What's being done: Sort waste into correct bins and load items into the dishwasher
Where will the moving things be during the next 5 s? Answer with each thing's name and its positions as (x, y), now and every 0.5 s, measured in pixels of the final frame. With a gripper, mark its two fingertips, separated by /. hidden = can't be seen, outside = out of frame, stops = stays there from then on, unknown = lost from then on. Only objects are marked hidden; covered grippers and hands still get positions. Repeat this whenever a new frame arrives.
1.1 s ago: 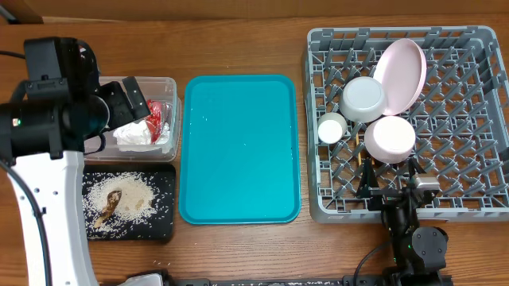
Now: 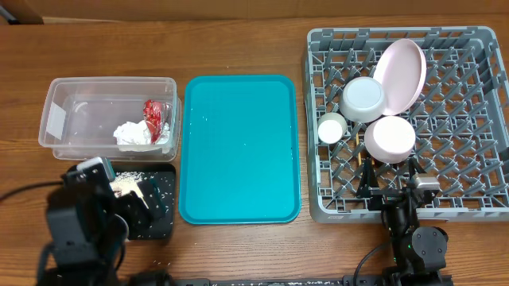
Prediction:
robot's left gripper: (107, 200)/(152, 182) (125, 182)/(163, 167) (127, 168)/(164, 159) (130, 172)/(168, 165) (140, 167)/(183, 169) stops

